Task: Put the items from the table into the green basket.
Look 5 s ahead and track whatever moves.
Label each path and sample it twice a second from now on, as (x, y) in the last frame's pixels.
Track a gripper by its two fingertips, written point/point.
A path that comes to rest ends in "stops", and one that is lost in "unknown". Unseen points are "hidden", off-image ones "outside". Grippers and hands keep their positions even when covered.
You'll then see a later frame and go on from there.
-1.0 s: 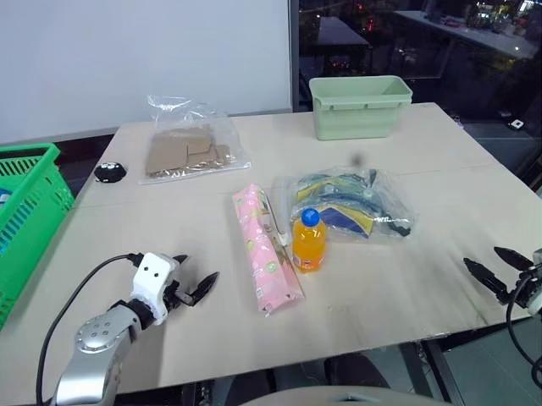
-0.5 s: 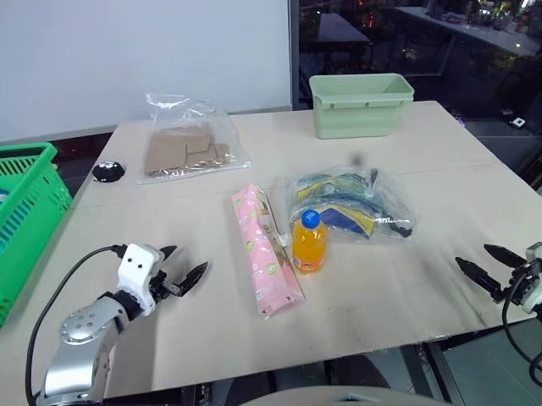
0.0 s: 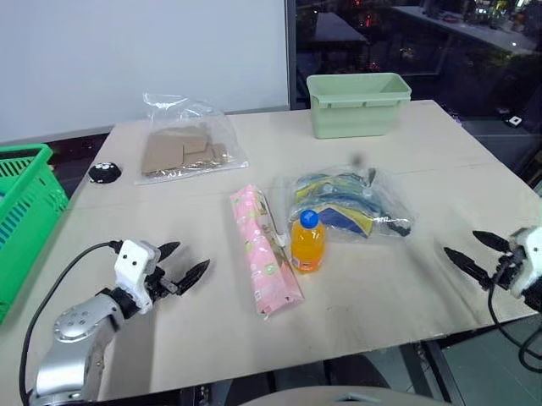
clear bag with blue and yellow item: (348, 204) (350, 204) (350, 203) (394, 185) (460, 165) (466, 174) (473, 184) (462, 181) (452, 178) (443, 176) (469, 186)
orange drink bottle: (307, 242) (312, 242) (314, 242) (318, 242) (316, 242) (313, 242) (310, 241) (304, 241) (298, 242) (292, 240) (217, 196)
pink package: (266, 250) (269, 250) (271, 249) (273, 248) (273, 248) (271, 249) (268, 250) (262, 252) (256, 255) (251, 258) (264, 253)
left gripper: (180, 243)/(210, 260) (197, 218)/(216, 262) (207, 214)/(226, 260) (216, 203)/(237, 247) (232, 195)/(253, 239) (248, 209)/(267, 252) (264, 222)/(281, 265) (280, 221)/(298, 262) (289, 218)/(309, 257) (296, 215)/(318, 244) (216, 175)/(242, 193)
right gripper: (444, 248)/(473, 232) (384, 217)/(407, 198) (383, 223)/(395, 205) (433, 194)/(438, 190) (491, 177)/(497, 170) (465, 215)/(474, 197) (440, 253)/(451, 224) (448, 272)/(453, 232) (454, 283)/(454, 234) (457, 292)/(451, 234) (394, 241)/(393, 194)

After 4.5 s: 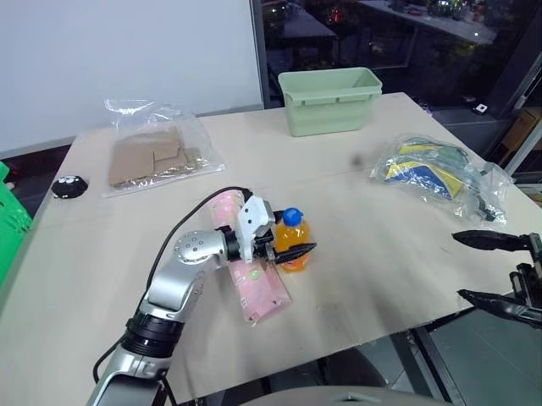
clear bag with blue and yellow item: (443, 176) (469, 186) (496, 196) (519, 212) (521, 216) (515, 216) (512, 215) (496, 204) (479, 194) stops
orange drink bottle: (292, 240) (217, 196) (143, 151) (55, 140) (20, 148) (29, 178) hidden hidden hidden hidden hidden
pink package: (251, 258) (264, 253) (277, 248) (300, 243) (305, 241) (299, 242) (298, 243) (286, 246) (271, 251) (269, 251) (231, 197)
left gripper: (296, 215)/(318, 244) (216, 175)/(242, 193) (135, 136)/(167, 142) (41, 123)/(75, 123) (1, 126)/(31, 121) (6, 155)/(39, 148) (83, 138)/(108, 163) (215, 194)/(234, 200) (269, 233)/(276, 228) (266, 235)/(270, 231) (217, 174)/(221, 169)
right gripper: (457, 292)/(451, 234) (394, 241)/(393, 194) (330, 191)/(335, 155) (283, 163)/(294, 131) (266, 154)/(284, 120) (264, 155)/(288, 124) (291, 171)/(312, 140) (341, 212)/(361, 184) (377, 251)/(397, 225) (378, 253)/(397, 224) (368, 236)/(384, 205)

